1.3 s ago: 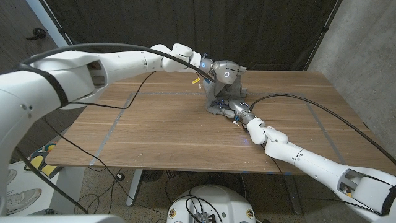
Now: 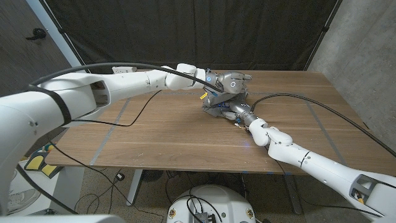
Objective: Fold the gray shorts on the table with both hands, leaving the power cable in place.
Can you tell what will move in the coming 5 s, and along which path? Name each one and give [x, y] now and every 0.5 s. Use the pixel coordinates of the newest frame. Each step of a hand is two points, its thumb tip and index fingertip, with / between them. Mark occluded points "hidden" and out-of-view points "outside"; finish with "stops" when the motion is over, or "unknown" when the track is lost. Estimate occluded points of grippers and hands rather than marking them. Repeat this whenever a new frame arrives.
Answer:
left robot hand: [241, 92]/[246, 90] [237, 93]/[247, 86] [232, 92]/[244, 82] [228, 91]/[240, 80] [223, 87]/[235, 76] [211, 82]/[222, 69] [197, 78]/[205, 63] [191, 76]/[195, 59] [185, 73]/[185, 56] [180, 71]/[177, 55] [175, 69]/[171, 56]
right robot hand: [220, 113]/[217, 105] [220, 112]/[217, 105] [222, 110]/[220, 103] [227, 109]/[225, 102] [234, 109]/[234, 101] [241, 104]/[241, 96] [245, 97]/[246, 89] [245, 93]/[245, 85] [245, 88]/[243, 82] [245, 85]/[242, 79] [248, 84]/[244, 78]

